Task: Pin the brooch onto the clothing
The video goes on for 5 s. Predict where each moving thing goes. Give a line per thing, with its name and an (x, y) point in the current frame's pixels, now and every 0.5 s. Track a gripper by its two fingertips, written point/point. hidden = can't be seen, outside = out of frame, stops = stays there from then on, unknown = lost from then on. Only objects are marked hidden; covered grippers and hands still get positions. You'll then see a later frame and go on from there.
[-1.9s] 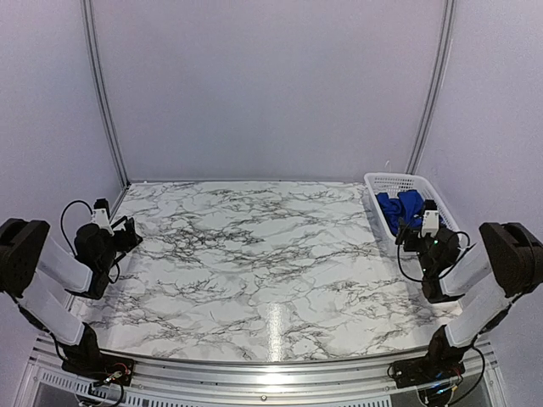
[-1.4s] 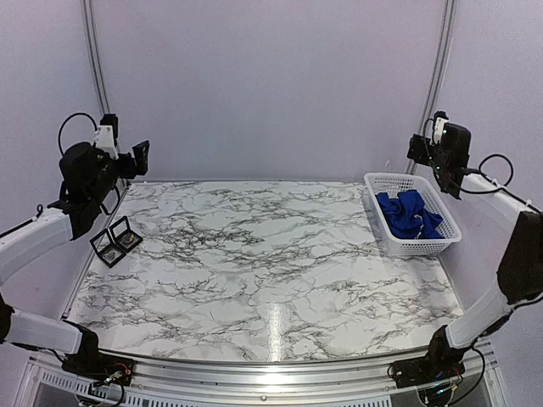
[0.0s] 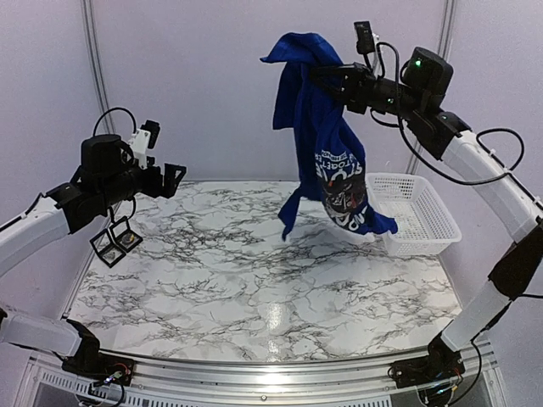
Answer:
blue printed T-shirt: (329, 140) (253, 228) (255, 267) (255, 268) (255, 267) (257, 260) (256, 220) (255, 209) (259, 193) (262, 180) (251, 227)
robot's left gripper: (153, 161)/(184, 170) (143, 159)/(175, 166) (157, 199)/(184, 206) (240, 269)/(248, 303) (247, 300)/(245, 336) (276, 246)/(276, 247) (266, 113)/(266, 113) (263, 100)/(263, 100) (257, 103)/(257, 103) (178, 55)/(178, 55) (176, 160)/(176, 160)
robot's right gripper: (310, 73)/(310, 73) (274, 108)/(274, 108) (312, 182)/(323, 185) (301, 235)/(313, 234) (310, 274)/(322, 272) (313, 262)/(327, 259) (296, 246)/(311, 235) (255, 277)/(270, 259) (261, 260)/(261, 260) (326, 109)/(326, 109) (317, 196)/(317, 196)

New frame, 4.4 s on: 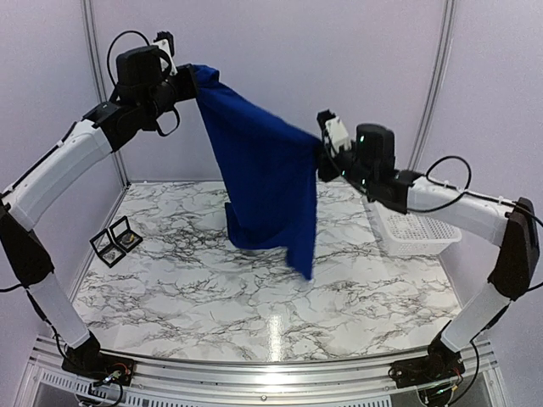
blue printed T-shirt: (265, 171) (253, 218) (248, 274) (250, 280) (250, 284) (251, 288) (255, 286) (231, 231) (172, 165) (236, 199) (295, 234)
robot's left gripper: (188, 74)/(189, 74) (175, 115)/(175, 115) (172, 287)/(176, 286) (156, 298)/(178, 293) (171, 303)/(198, 310) (162, 323)/(175, 326) (171, 329)/(171, 329) (174, 158)/(174, 158) (165, 73)/(165, 73) (262, 76)/(262, 76) (254, 121)/(254, 121)
robot's right gripper: (314, 150)/(314, 150) (328, 147)/(328, 147) (302, 333)/(306, 325) (307, 270)/(327, 260) (318, 264)/(336, 261) (323, 272)/(323, 272) (355, 291)/(355, 291) (337, 136)/(337, 136) (356, 92)/(356, 92) (305, 216)/(310, 214) (326, 260)/(337, 250)

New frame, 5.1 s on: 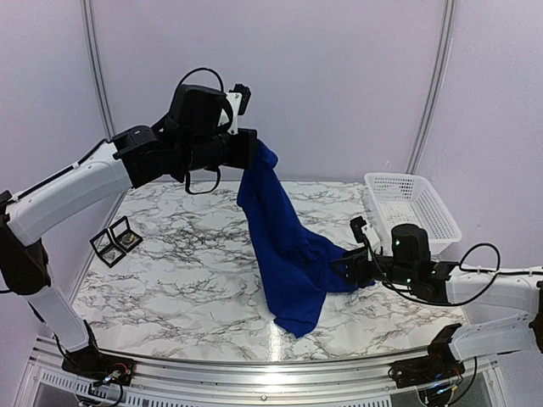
blue printed T-shirt: (291, 251) (286, 258) (283, 259) (287, 253) (287, 231) (283, 234) (268, 233) (256, 237) stops
robot's left gripper: (255, 143)/(255, 143) (246, 159)/(246, 159) (241, 163)/(241, 163) (216, 163)/(216, 163) (185, 154)/(185, 154) (183, 167)/(183, 167) (163, 97)/(163, 97) (161, 264)/(176, 262) (185, 239)/(203, 244) (234, 282)/(245, 304) (237, 290)/(237, 290)
robot's right gripper: (330, 264)/(342, 256) (339, 284)/(353, 283) (333, 278)/(347, 278) (344, 263)/(344, 263) (338, 198)/(338, 198) (315, 188)/(315, 188) (321, 121)/(321, 121) (306, 264)/(316, 260) (323, 239)/(337, 236) (320, 257)/(322, 257) (324, 243)/(324, 243)

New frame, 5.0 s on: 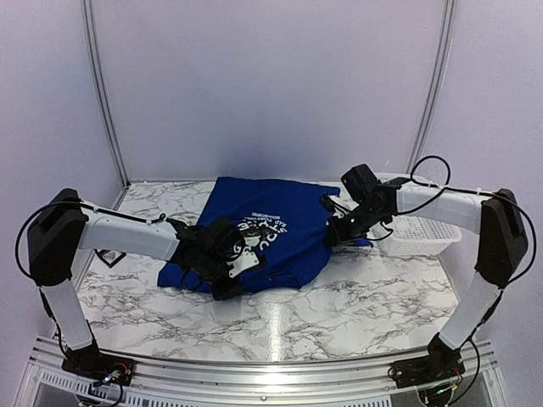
blue printed T-shirt: (257, 236) (254, 230) (253, 228) (253, 228) (255, 229) (259, 234) (261, 247) (260, 255) (260, 255) (261, 256) (264, 261)
robot's left gripper: (238, 292)/(238, 292) (225, 263)/(225, 263) (221, 258)/(221, 258) (221, 259)/(222, 259) (219, 263)/(219, 263) (213, 277)/(214, 277) (205, 295)/(208, 298) (237, 269)/(248, 286) (288, 305)/(291, 322) (284, 301)/(285, 305) (286, 315)/(286, 315)
robot's right gripper: (324, 245)/(324, 245) (304, 218)/(310, 216) (323, 209)/(335, 206) (301, 219)/(316, 211) (324, 221)/(324, 221) (359, 243)/(359, 243) (354, 276)/(357, 275) (349, 266)/(362, 263) (363, 282)/(372, 283) (357, 291)/(359, 291) (361, 268)/(361, 268)

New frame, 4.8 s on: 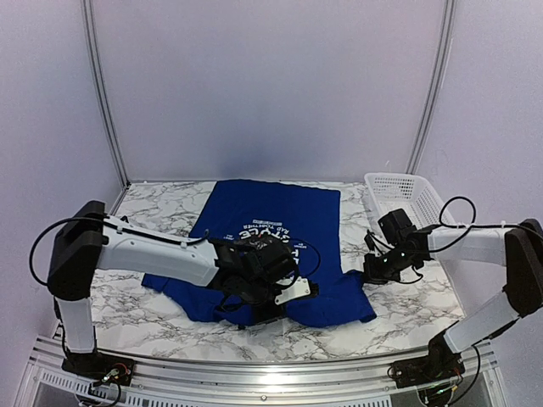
robot's left gripper: (282, 313)/(282, 313) (284, 336)/(284, 337) (267, 284)/(272, 302) (215, 226)/(227, 230) (204, 226)/(215, 229) (196, 211)/(209, 214) (190, 239)/(200, 241) (180, 273)/(189, 276) (156, 278)/(171, 283) (175, 272)/(190, 279) (164, 297)/(186, 308)
robot's right gripper: (362, 279)/(362, 279) (360, 270)/(360, 270) (357, 245)/(366, 244) (335, 227)/(337, 226) (322, 214)/(322, 214) (316, 202)/(318, 202) (318, 204)/(318, 204) (295, 307)/(295, 307) (319, 320)/(319, 320) (296, 296)/(297, 294) (239, 340)/(240, 330)

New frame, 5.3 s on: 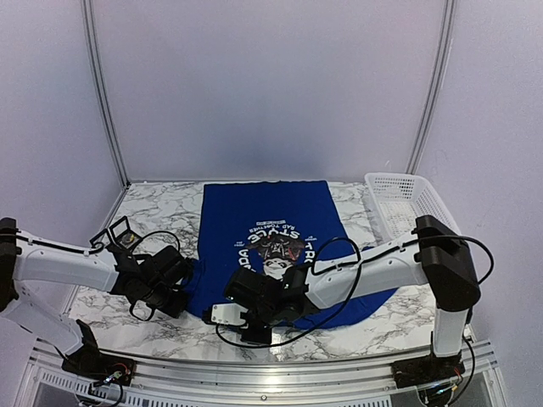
robot's left gripper: (172, 301)/(184, 307) (181, 295)/(181, 295) (178, 300)/(180, 301) (178, 301)/(180, 301) (177, 300)/(179, 301) (176, 301)/(178, 302) (169, 300)/(172, 300) (150, 318)/(159, 313) (148, 280)/(160, 276) (197, 293)/(199, 293) (203, 296)/(204, 296)
robot's right gripper: (241, 332)/(241, 330) (244, 323)/(244, 323) (243, 320)/(243, 320) (240, 348)/(240, 336) (230, 337)/(231, 320) (237, 337)/(237, 327) (247, 319)/(247, 319) (250, 337)/(250, 335) (246, 315)/(249, 301) (345, 268)/(345, 268) (351, 282)/(351, 282)

